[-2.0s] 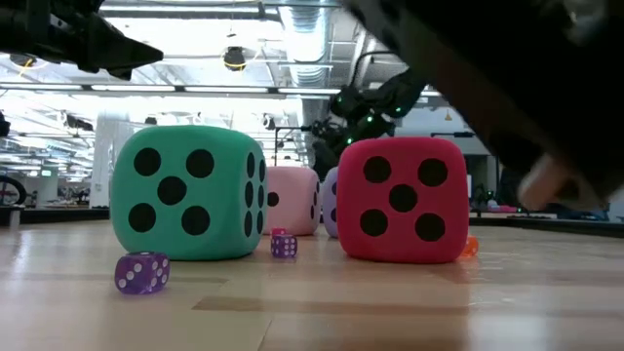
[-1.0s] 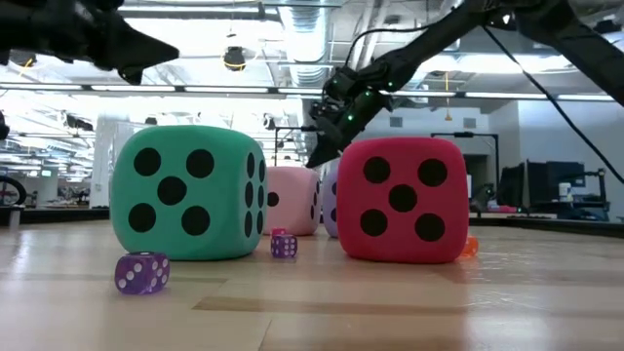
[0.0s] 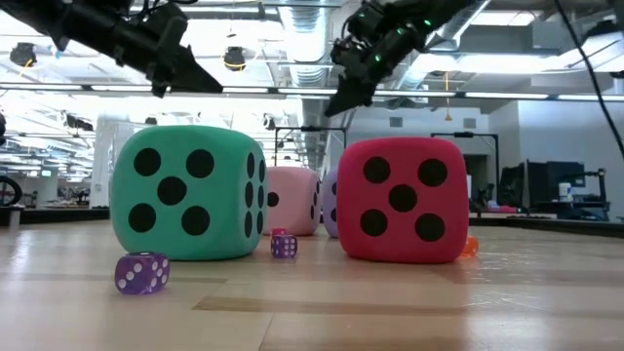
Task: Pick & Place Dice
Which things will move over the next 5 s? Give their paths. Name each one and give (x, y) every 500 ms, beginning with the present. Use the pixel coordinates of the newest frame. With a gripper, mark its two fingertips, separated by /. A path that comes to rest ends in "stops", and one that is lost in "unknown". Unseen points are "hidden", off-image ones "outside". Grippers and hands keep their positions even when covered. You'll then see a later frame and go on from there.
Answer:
robot's left gripper: (223, 89)/(223, 89) (238, 95)/(238, 95) (273, 103)/(273, 103) (297, 126)/(297, 126) (294, 151)/(294, 151) (311, 164)/(311, 164) (314, 183)/(315, 183) (310, 183)/(320, 181) (310, 182)/(327, 178) (291, 199)/(310, 197) (293, 204)/(311, 200)
robot's right gripper: (327, 115)/(327, 115) (364, 98)/(364, 98) (398, 58)/(398, 58) stops

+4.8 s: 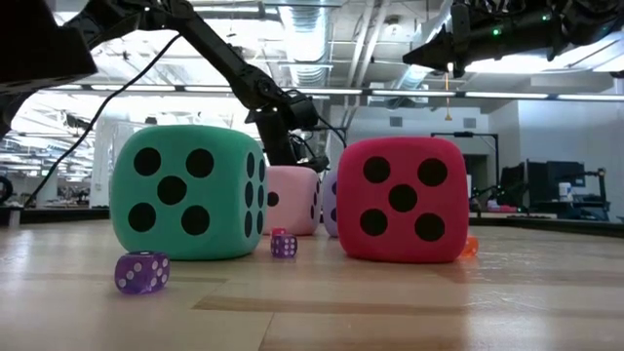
robot's left gripper: (288, 204)/(307, 202) (292, 206)/(310, 199) (289, 205)/(307, 198) (289, 212)/(307, 207) (289, 219)/(307, 215) (289, 220)/(306, 216) (293, 219)/(301, 218) (297, 219)/(301, 218) (302, 189)/(306, 188) (284, 116)/(288, 115) (236, 95)/(239, 92)

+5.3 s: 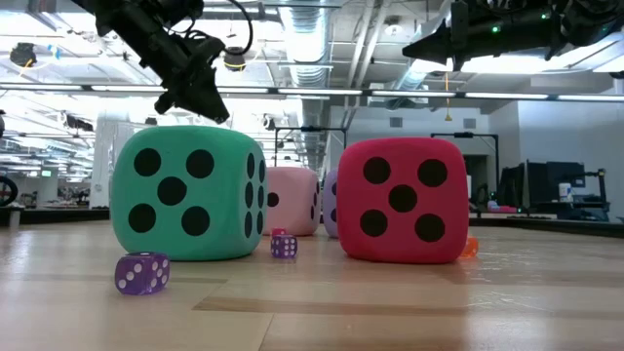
robot's left gripper: (224, 120)/(227, 118) (214, 124)/(218, 123) (218, 120)/(222, 118) (232, 101)/(237, 99) (239, 89)/(243, 87) (201, 117)/(205, 115) (183, 120)/(186, 119) stops
robot's right gripper: (402, 52)/(402, 52) (402, 52)/(402, 52) (402, 51)/(402, 51) (402, 51)/(402, 51) (402, 52)/(402, 52) (402, 62)/(402, 62) stops

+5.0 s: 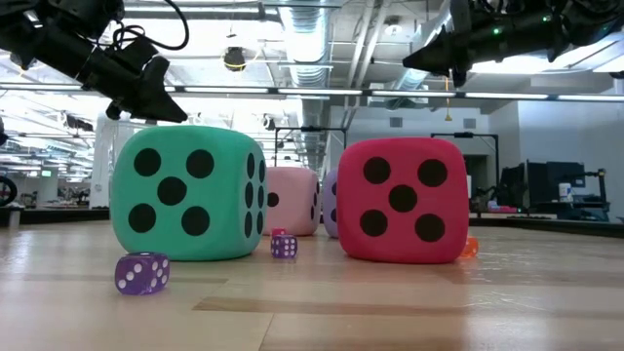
robot's left gripper: (184, 119)/(187, 117) (184, 119)/(187, 117) (184, 119)/(187, 117) (183, 119)/(187, 117) (187, 111)/(191, 109) (188, 108)/(192, 106) (189, 106)/(192, 104) (189, 106)/(192, 104) (189, 106)/(193, 104) (192, 96)/(195, 94) (198, 106)/(204, 103)
robot's right gripper: (403, 63)/(403, 63) (403, 63)/(403, 63) (403, 64)/(403, 64) (403, 64)/(403, 64) (402, 66)/(402, 66) (405, 66)/(405, 66) (444, 60)/(444, 60) (455, 63)/(455, 63) (471, 60)/(471, 60) (473, 86)/(473, 86) (473, 86)/(473, 86)

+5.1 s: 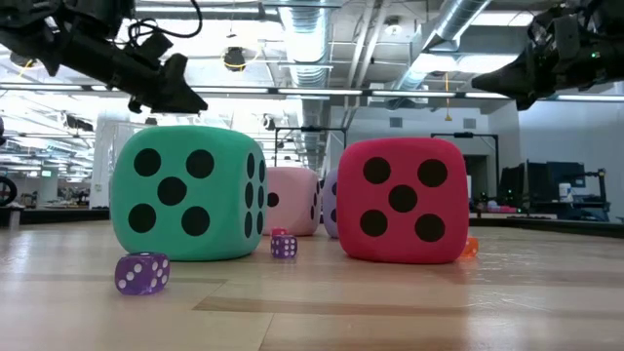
robot's left gripper: (201, 110)/(208, 107) (206, 104)/(222, 98) (205, 100)/(225, 93) (220, 70)/(232, 58) (246, 77)/(254, 66) (274, 95)/(277, 90) (292, 113)/(287, 107) (303, 148)/(289, 142) (302, 166)/(286, 162) (302, 166)/(287, 163) (301, 178)/(289, 176)

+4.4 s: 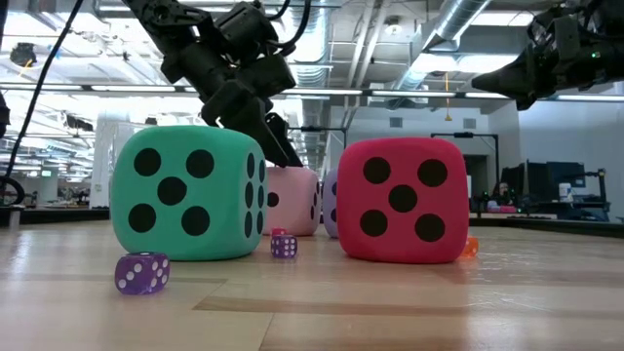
light pink foam die: (285, 201) (285, 201) (285, 201) (285, 201) (285, 201) (286, 201) (287, 173) (287, 139) (274, 86) (219, 88) (194, 116)
robot's left gripper: (302, 166)/(287, 163) (301, 179)/(289, 177) (302, 154)/(290, 148) (298, 167)/(286, 162) (290, 174)/(280, 168) (292, 184)/(280, 180) (292, 187)/(280, 183) (290, 168)/(284, 166) (266, 76)/(274, 68) (208, 75)/(230, 77) (184, 103)/(210, 112)

